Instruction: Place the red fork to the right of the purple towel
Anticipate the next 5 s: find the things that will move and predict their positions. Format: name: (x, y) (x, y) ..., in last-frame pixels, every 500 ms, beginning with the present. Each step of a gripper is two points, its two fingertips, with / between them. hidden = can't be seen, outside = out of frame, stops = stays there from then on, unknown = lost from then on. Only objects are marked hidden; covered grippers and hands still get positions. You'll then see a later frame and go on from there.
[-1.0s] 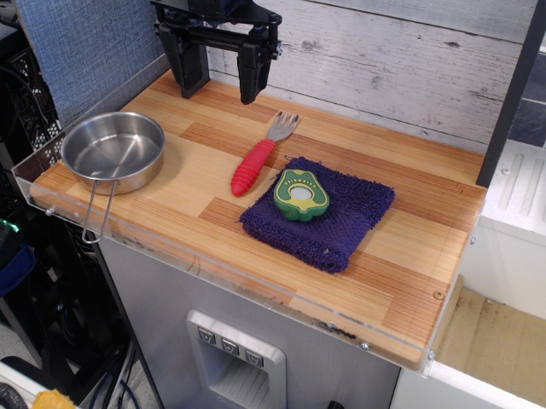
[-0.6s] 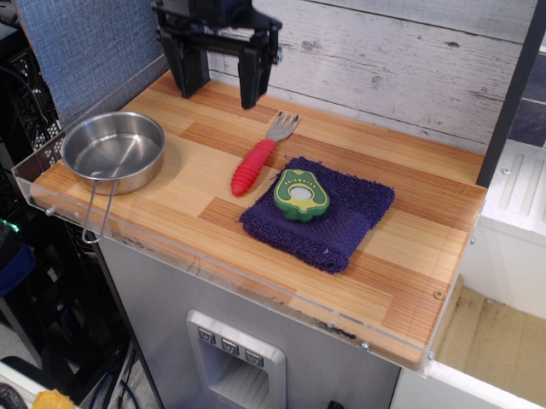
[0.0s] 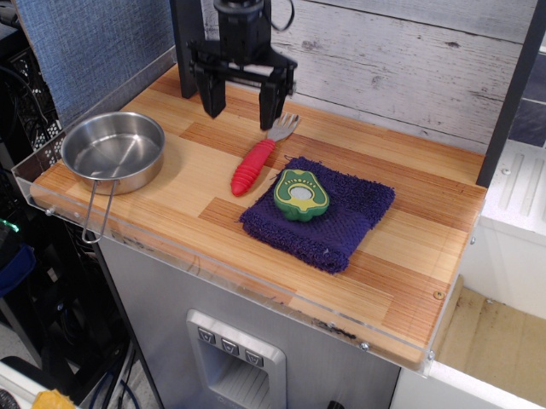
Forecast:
red-handled fork: (264, 153) (263, 153) (262, 153) (252, 146) (225, 124) (267, 106) (366, 138) (386, 187) (390, 213) (400, 224) (406, 230)
black robot gripper: (213, 116)/(266, 129) (222, 137)/(273, 153) (224, 158)/(271, 175) (232, 158)/(258, 166) (204, 139)/(232, 143) (244, 126)/(281, 130) (340, 159)/(383, 165) (361, 207)/(398, 216) (365, 230)/(398, 242) (376, 241)/(406, 253) (379, 243)/(413, 256)

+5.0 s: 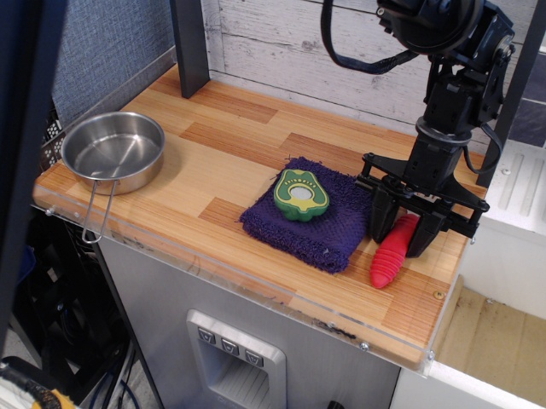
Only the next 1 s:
black robot gripper: (379, 243)/(413, 256) (345, 199)/(408, 220) (299, 130)/(369, 150)

